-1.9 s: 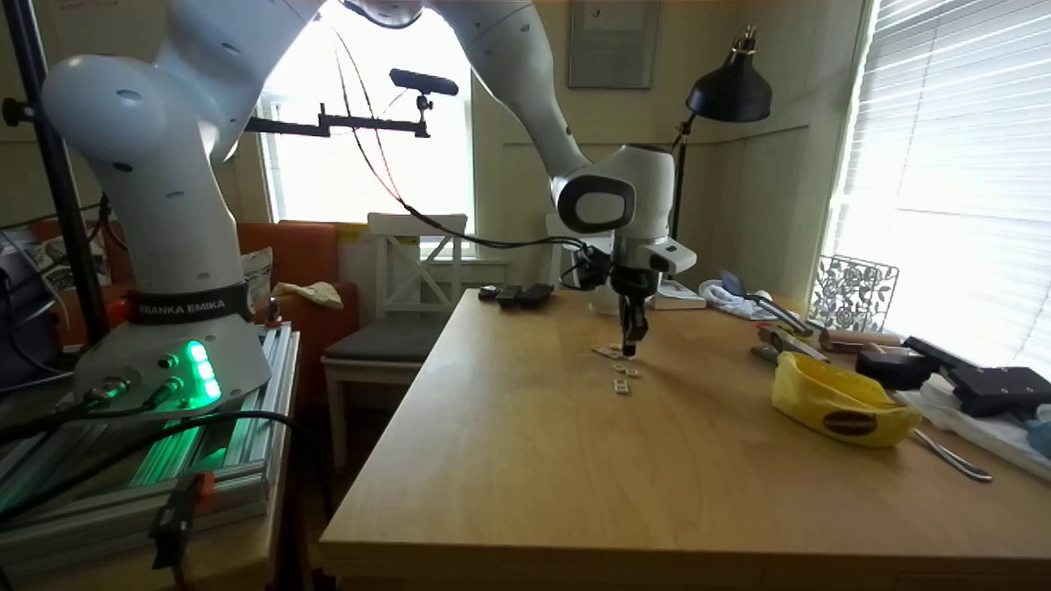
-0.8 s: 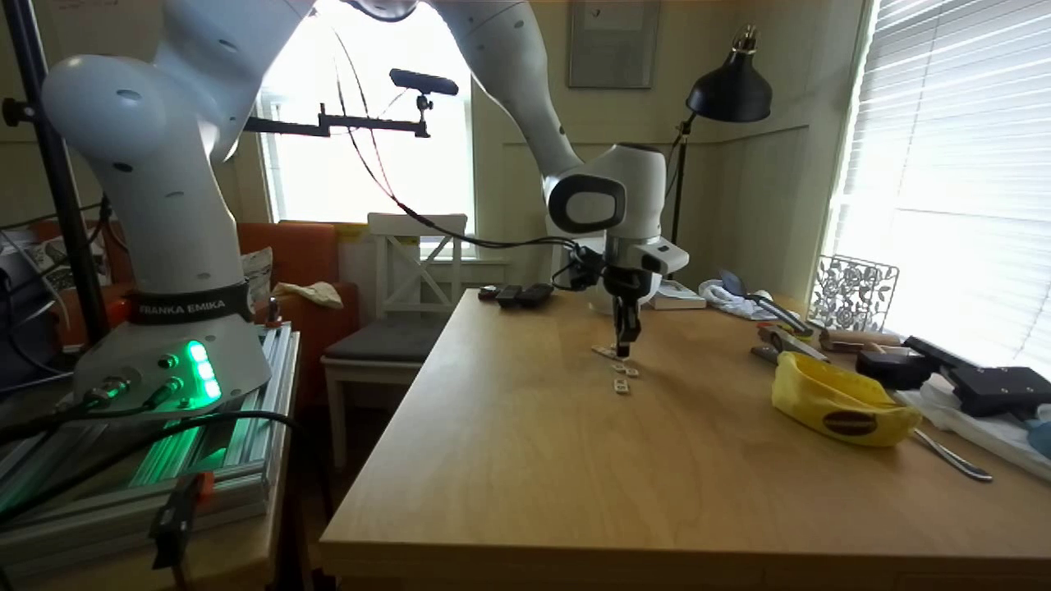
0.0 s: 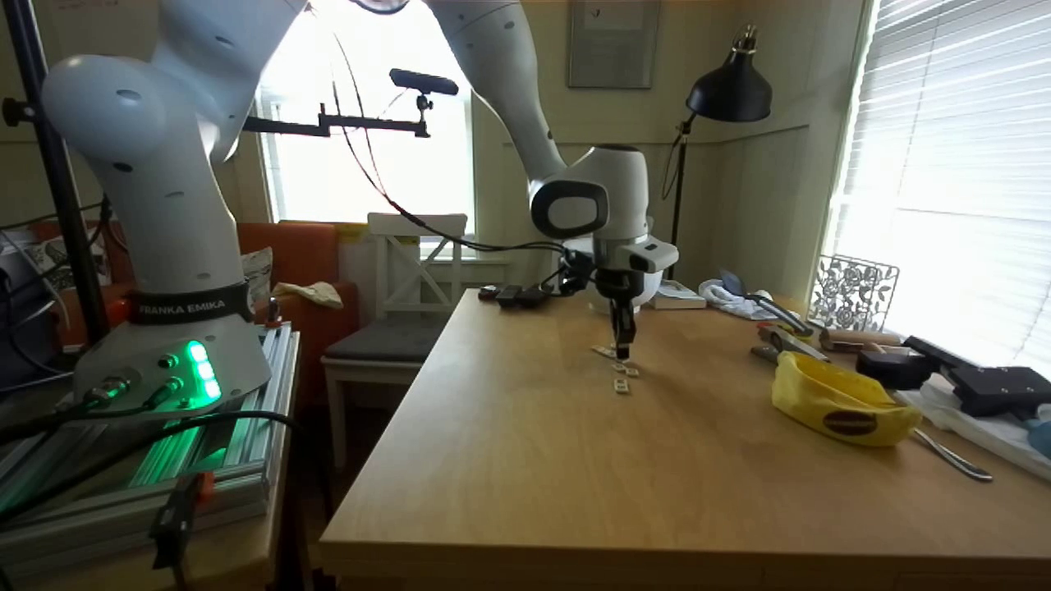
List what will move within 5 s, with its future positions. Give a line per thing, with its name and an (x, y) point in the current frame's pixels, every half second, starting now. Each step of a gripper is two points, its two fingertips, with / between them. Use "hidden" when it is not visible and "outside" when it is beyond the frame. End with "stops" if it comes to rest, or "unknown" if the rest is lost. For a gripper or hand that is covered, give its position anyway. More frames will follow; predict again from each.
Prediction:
gripper: (623, 356)/(623, 356) (623, 356)/(623, 356) (622, 355)/(622, 354) (622, 355)/(622, 354) (621, 354)/(621, 354) (617, 323)/(617, 323) (607, 305)/(607, 304) (602, 280)/(601, 280) (582, 249)/(581, 248) (567, 253)/(559, 243) (594, 240)/(573, 224)

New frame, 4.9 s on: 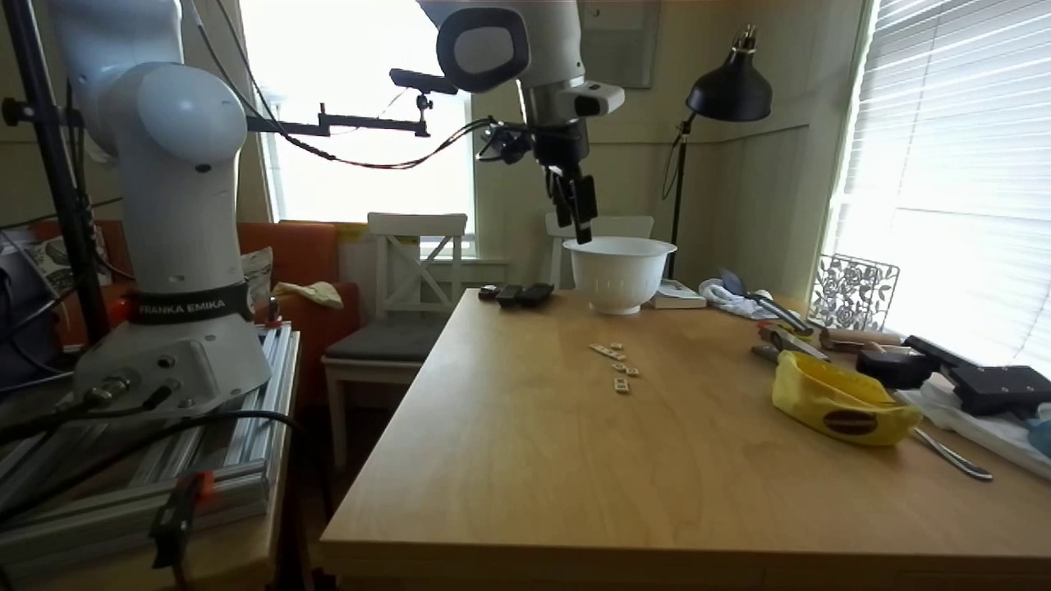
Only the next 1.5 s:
gripper: (586, 242)/(569, 227) (607, 247)/(584, 231) (621, 267)/(597, 249) (617, 279)/(588, 263)

